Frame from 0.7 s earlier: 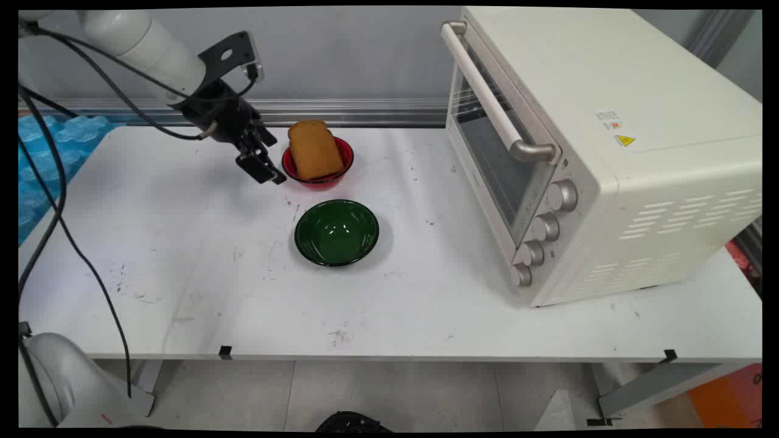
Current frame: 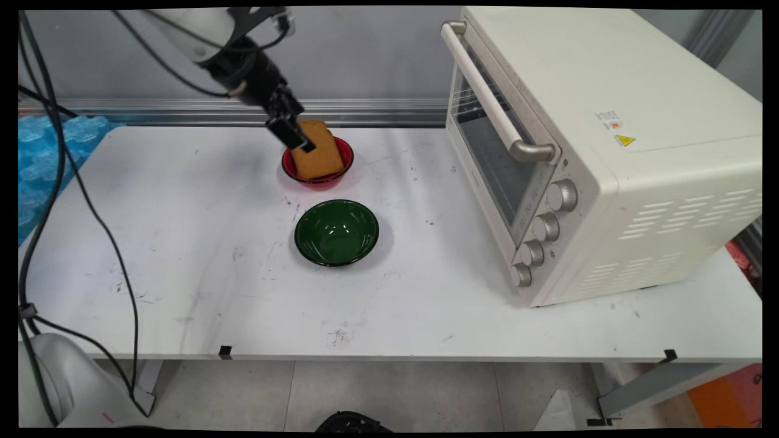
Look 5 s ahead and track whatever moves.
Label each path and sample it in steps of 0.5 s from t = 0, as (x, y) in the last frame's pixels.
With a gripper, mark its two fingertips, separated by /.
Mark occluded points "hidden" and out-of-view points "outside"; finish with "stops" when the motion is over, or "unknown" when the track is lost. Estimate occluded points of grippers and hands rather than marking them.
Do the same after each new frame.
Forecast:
glass oven door with handle: (493, 133) (493, 133) (493, 133) (493, 133) (493, 133) (493, 133) (493, 133) (493, 133) (491, 134) (482, 136) (473, 138)
black robot gripper: (310, 148)/(301, 111) (351, 110)/(342, 78) (389, 73)/(380, 49) (420, 47)/(411, 32) (451, 36)/(442, 26) (469, 41)/(461, 30) (485, 47)/(476, 36) (485, 63)/(478, 51) (483, 78)/(477, 64) (468, 84)/(462, 71) (452, 90)/(447, 77)

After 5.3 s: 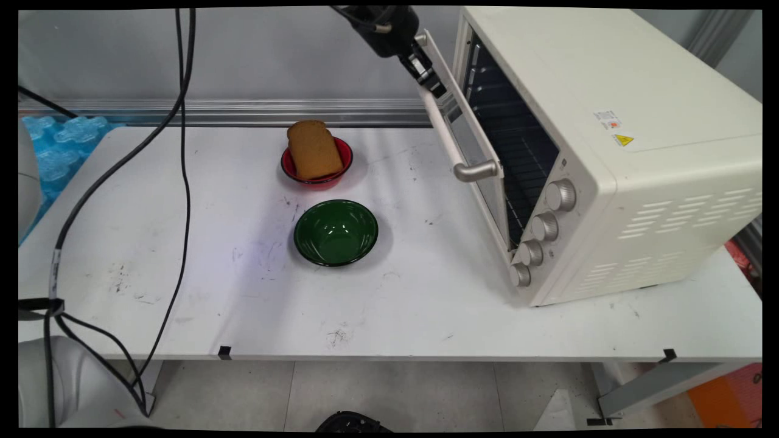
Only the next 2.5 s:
glass oven door with handle: (467, 139) (457, 144) (447, 151) (439, 158) (432, 165) (427, 169)
black robot gripper: (442, 94)/(437, 82) (426, 105)/(422, 93) (411, 122)/(406, 110) (397, 138)/(392, 126) (385, 152)/(381, 140) (379, 159)/(374, 147)

